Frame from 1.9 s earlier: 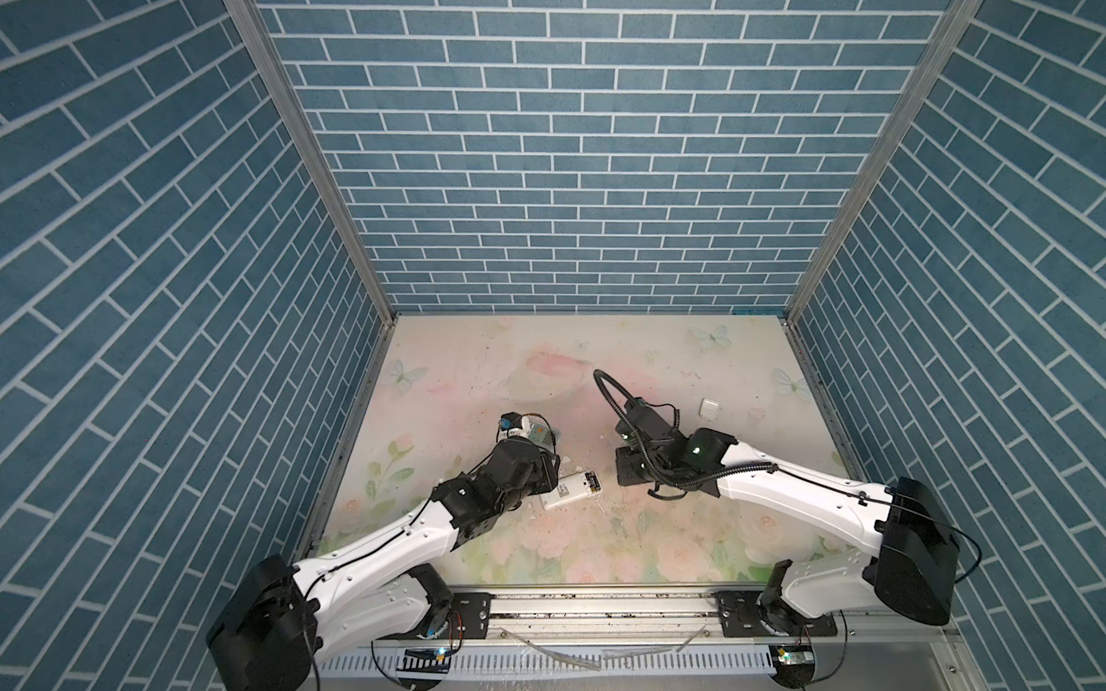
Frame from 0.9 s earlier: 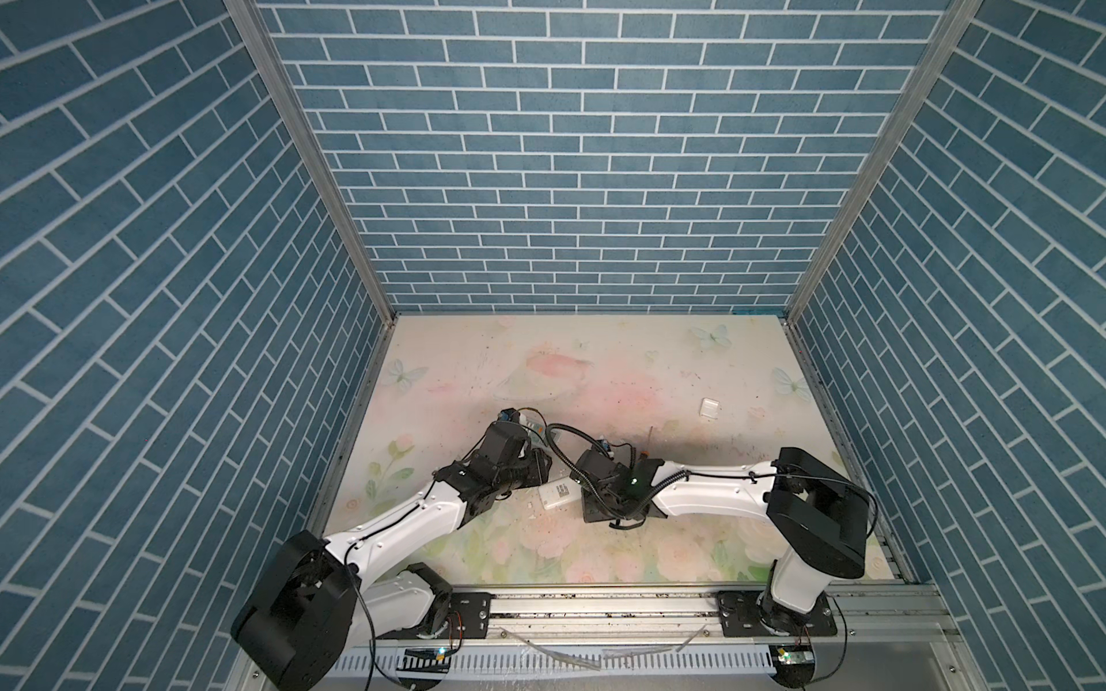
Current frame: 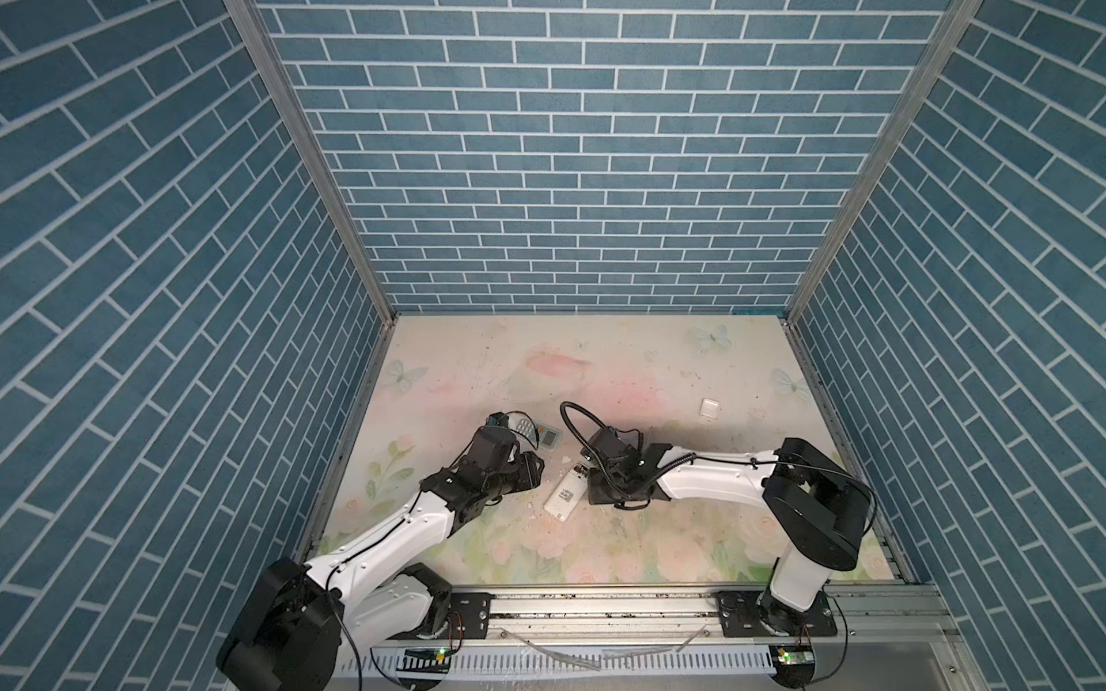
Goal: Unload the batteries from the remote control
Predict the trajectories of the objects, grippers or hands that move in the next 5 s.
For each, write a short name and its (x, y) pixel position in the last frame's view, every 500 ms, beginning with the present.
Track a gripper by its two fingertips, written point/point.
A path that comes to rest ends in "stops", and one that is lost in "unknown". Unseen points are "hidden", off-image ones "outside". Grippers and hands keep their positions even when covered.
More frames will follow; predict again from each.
orange-handled screwdriver: (643, 458) hidden hidden hidden hidden hidden (609, 434) (590, 428) stops
robot's left gripper: (522, 468)/(543, 464) (525, 473)/(550, 471) (525, 474)/(549, 473) (526, 474)/(549, 472) (528, 473)/(551, 472) (530, 465)/(554, 460) (553, 442)/(571, 434) (566, 437)/(580, 429) (553, 441)/(568, 434) (552, 446)/(568, 439) (566, 433)/(580, 425)
robot's right gripper: (597, 490)/(598, 490) (616, 469)/(634, 469) (627, 470)/(649, 471) (629, 476)/(651, 477) (637, 477)/(652, 478) (630, 467)/(641, 467) (612, 464)/(621, 463) (591, 458)/(600, 457) (577, 448)/(585, 447) (586, 455)/(595, 453) (588, 453)/(598, 449)

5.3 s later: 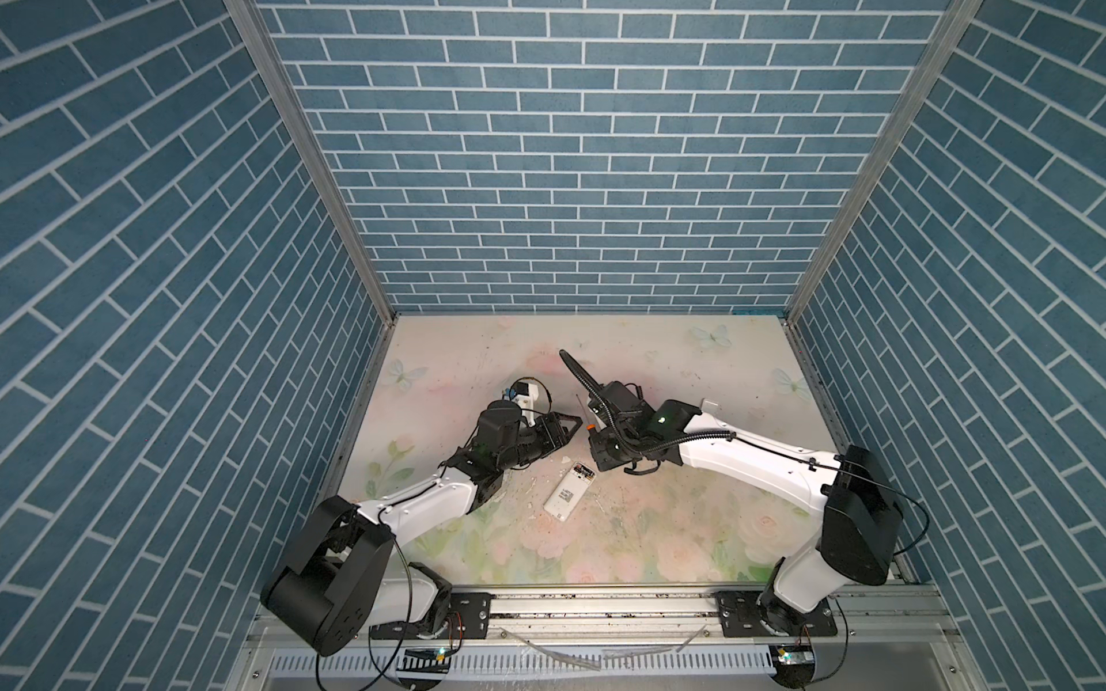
orange-handled screwdriver: (589, 425) hidden hidden hidden (584, 408) (584, 404) (582, 403) (581, 403) (579, 403) (585, 409) (623, 423)
robot's left gripper: (568, 429)/(581, 421) (579, 426)/(589, 417) (584, 420)/(588, 416) (584, 415)/(587, 411) (584, 398)/(586, 394) (583, 395)/(585, 390) (584, 392)/(585, 387) (580, 388)/(582, 384) (578, 389)/(580, 384) (580, 395)/(582, 390) (561, 400)/(567, 391)
robot's right gripper: (593, 455)/(603, 451) (586, 452)/(596, 448) (583, 452)/(593, 448) (581, 446)/(596, 442) (587, 433)/(608, 431) (581, 418)/(597, 417) (577, 408)/(592, 408) (577, 398)/(587, 399) (577, 396)/(582, 398) (581, 404)/(587, 405) (626, 427)/(633, 427)

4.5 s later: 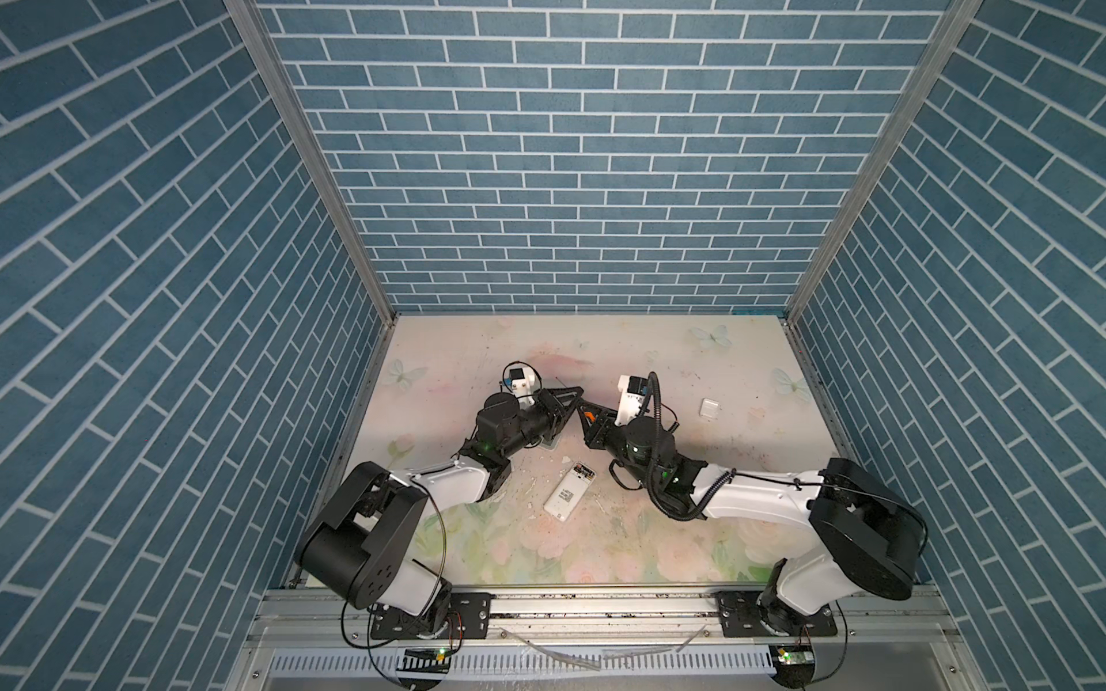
orange-handled screwdriver: (582, 408) (622, 420) (633, 461) (636, 464) (640, 466) (643, 467) (646, 468) (637, 470) (625, 470) stops
robot's left gripper: (579, 394)/(581, 389) (564, 396)/(570, 387) (541, 437)/(557, 428) (540, 481)/(572, 484) (547, 482)/(577, 496) (553, 487)/(580, 506) stops
robot's right gripper: (580, 403)/(586, 404) (621, 421)/(627, 421) (635, 464)/(641, 462) (638, 471)/(644, 469) (642, 469)/(649, 468) (646, 465)/(653, 464) (648, 470)/(654, 469) (640, 474)/(647, 473) (624, 473)/(631, 473) stops

